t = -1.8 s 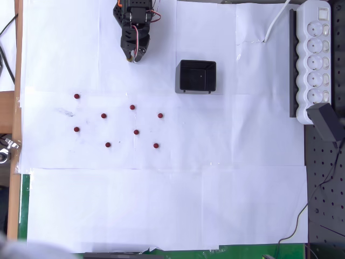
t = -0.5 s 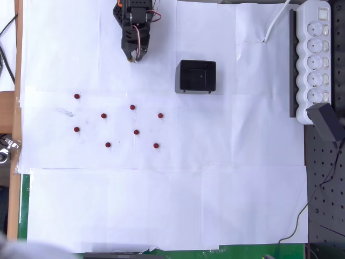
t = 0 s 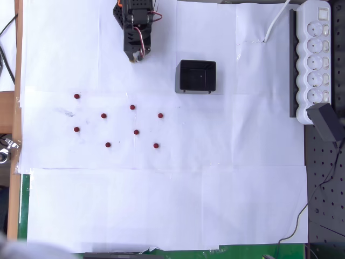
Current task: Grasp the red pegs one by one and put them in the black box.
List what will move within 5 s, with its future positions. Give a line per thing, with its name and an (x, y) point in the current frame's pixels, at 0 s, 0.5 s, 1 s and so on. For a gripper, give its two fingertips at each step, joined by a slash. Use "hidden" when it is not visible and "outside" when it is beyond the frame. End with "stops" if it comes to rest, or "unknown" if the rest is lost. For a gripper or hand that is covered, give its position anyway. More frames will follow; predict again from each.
black robot gripper: (133, 62)/(138, 61) (136, 65)/(144, 64) (137, 79)/(144, 78) (144, 88)/(153, 86) (150, 95)/(160, 94) (153, 106)/(164, 105) (153, 113)/(167, 112) (154, 116)/(167, 114) (155, 118)/(167, 116) (156, 119)/(166, 116) (155, 118)/(163, 115)

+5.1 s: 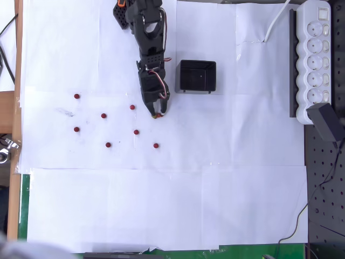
red peg: (158, 115) (177, 101) (195, 86) (200, 79) (197, 80) (193, 83) hidden hidden hidden hidden hidden
black robot gripper: (155, 118)/(162, 115) (173, 102)/(180, 100) (190, 87)/(198, 86) (196, 78)/(204, 78) (191, 78)/(204, 79) (166, 90)/(181, 88) (136, 91)/(149, 90) (129, 95)/(142, 96) (129, 97)/(141, 98) (128, 104)/(140, 105) (128, 107)/(140, 108)

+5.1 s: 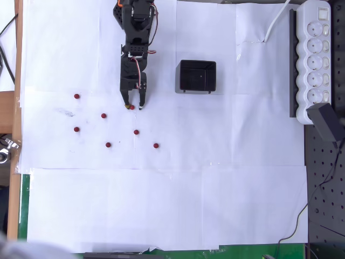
red peg: (132, 107) (132, 107) (133, 106) (175, 83) (195, 78) (197, 83) (192, 89) stops
black robot gripper: (128, 108)/(140, 109) (128, 108)/(136, 108) (129, 106)/(136, 106) (170, 82)/(179, 83) (191, 76)/(200, 77) (192, 77)/(204, 79) (179, 80)/(194, 82) (142, 86)/(156, 88) (103, 87)/(114, 91) (87, 87)/(97, 94) (78, 89)/(88, 97)

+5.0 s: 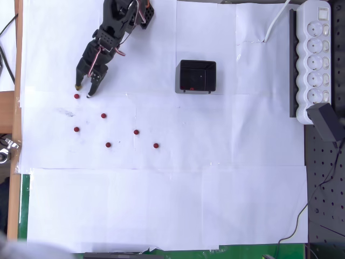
red peg: (77, 96) (77, 97) (77, 97) (77, 97) (77, 97) hidden (187, 73) (194, 78) (194, 80) (187, 83) (185, 82)
black robot gripper: (78, 89)/(88, 97) (75, 92)/(86, 101) (73, 95)/(84, 103) (73, 96)/(82, 102) (82, 90)/(89, 94) (104, 78)/(112, 81) (168, 73)/(176, 74) (190, 77)/(199, 77) (188, 79)/(203, 80) (177, 85)/(192, 87) (123, 90)/(137, 94)

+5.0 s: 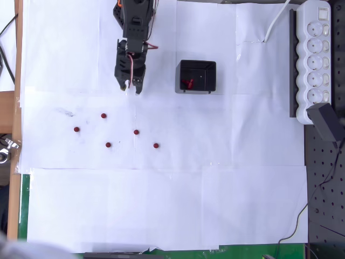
red peg: (103, 116) (103, 116) (103, 116) (103, 116) (103, 116) (103, 116) (103, 115) (116, 104) (161, 81) (198, 71) (192, 77)
black robot gripper: (123, 90)/(137, 94) (117, 96)/(130, 100) (109, 101)/(122, 106) (103, 108)/(116, 114) (100, 112)/(111, 117) (98, 114)/(109, 118) (98, 115)/(107, 118) (112, 104)/(119, 106) (157, 81)/(166, 82) (192, 71)/(203, 71) (187, 79)/(198, 79)

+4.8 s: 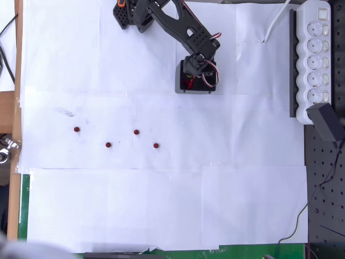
black robot gripper: (189, 76)/(199, 76) (183, 82)/(196, 83) (154, 88)/(168, 90) (133, 96)/(146, 98) (129, 105)/(142, 107) (129, 112)/(142, 114) (131, 120)/(144, 121) (132, 127)/(145, 128) (130, 132)/(143, 133) stops

